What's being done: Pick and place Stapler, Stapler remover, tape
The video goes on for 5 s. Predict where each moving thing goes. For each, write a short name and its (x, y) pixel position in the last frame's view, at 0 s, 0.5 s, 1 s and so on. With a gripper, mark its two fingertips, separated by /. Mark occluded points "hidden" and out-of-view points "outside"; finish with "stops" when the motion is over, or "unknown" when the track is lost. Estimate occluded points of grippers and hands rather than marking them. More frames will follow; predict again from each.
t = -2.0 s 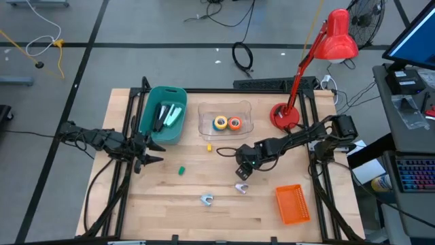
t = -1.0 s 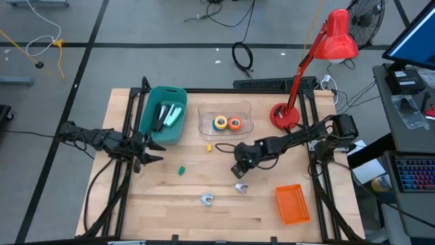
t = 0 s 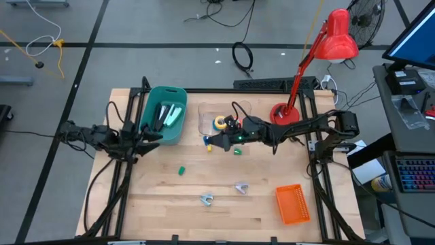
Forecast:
small blue stapler: (207, 140) (202, 135) (199, 139) (197, 145) (197, 146) (197, 145) stops
robot's left gripper: (163, 138)/(160, 145) (171, 134)/(170, 141) (182, 138)/(181, 144) (191, 137)/(191, 143) (193, 137)/(192, 143) (194, 137)/(193, 142) (198, 137)/(197, 142) (199, 140)/(198, 143) (199, 142)/(198, 144) (199, 142)/(198, 144) (196, 137)/(196, 139)
robot's right gripper: (205, 141)/(206, 140) (200, 133)/(200, 132) (196, 142)/(197, 141) (196, 147)/(196, 145) (196, 147)/(196, 145) (196, 145)/(196, 144) stops

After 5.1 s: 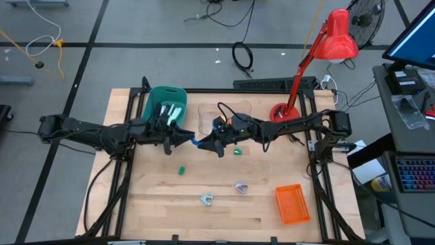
small blue stapler: (196, 142) (193, 140) (189, 136) (190, 131) (194, 132) (194, 133) (197, 134) (195, 133) (185, 125) hidden hidden
robot's left gripper: (195, 134)/(194, 136) (193, 135)/(192, 136) (187, 128)/(187, 130) (187, 122)/(186, 124) (193, 127)/(193, 129) (195, 129)/(194, 131) (199, 130)/(199, 132) (197, 128)/(196, 130) (186, 120)/(187, 122) (175, 115)/(177, 116) (174, 122)/(176, 123)
robot's right gripper: (198, 146)/(199, 142) (197, 135)/(197, 132) (201, 136)/(201, 134) (199, 134)/(199, 134) (199, 133)/(199, 133) (198, 131)/(198, 131) (198, 131)/(198, 131) (202, 132)/(202, 132) (213, 136)/(213, 136) (227, 141)/(227, 141) (243, 131)/(243, 131)

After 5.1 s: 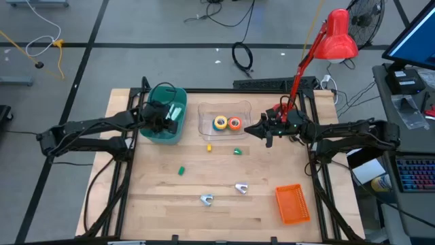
teal plastic basket: (163, 115) (163, 115) (163, 115) (164, 115) (164, 115) (171, 116) stops
robot's left gripper: (174, 123)/(176, 124) (180, 119)/(182, 120) (180, 118)/(182, 119) (180, 117)/(183, 118) (178, 116)/(185, 118) (179, 108)/(186, 111) (178, 118)/(183, 120) (180, 155)/(182, 157) (179, 169)/(182, 171) (178, 167)/(185, 171) (178, 170)/(187, 175)

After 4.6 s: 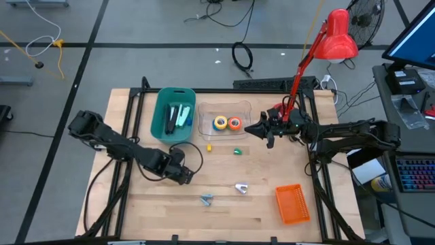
robot's left gripper: (179, 167)/(187, 172) (178, 170)/(187, 175) (179, 171)/(188, 173) (182, 169)/(192, 168) (182, 167)/(192, 166) (184, 171)/(193, 170) (187, 168)/(192, 167) (188, 168)/(191, 168) (193, 167)/(196, 167) (182, 123)/(185, 123) (170, 123)/(174, 123)

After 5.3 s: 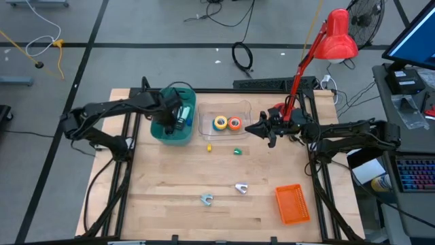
robot's left gripper: (170, 125)/(173, 126) (168, 132)/(170, 134) (163, 134)/(165, 136) (164, 134)/(166, 137) (162, 131)/(167, 137) (174, 117)/(179, 122) (206, 131)/(211, 133) (217, 144)/(222, 146) (212, 149)/(218, 149) (207, 152)/(214, 152) (207, 148)/(213, 148)

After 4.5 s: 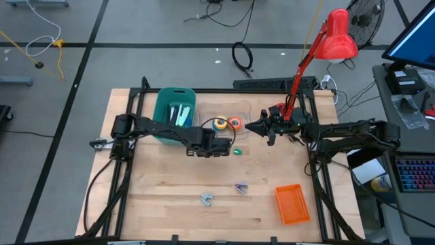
robot's left gripper: (207, 152)/(214, 152) (207, 148)/(213, 148) (205, 148)/(212, 148) (206, 148)/(212, 148) (206, 148)/(212, 148) (206, 147)/(212, 147) (206, 149)/(212, 149) (206, 148)/(212, 149) (208, 147)/(210, 147) (208, 148)/(212, 148) (193, 123)/(197, 122)

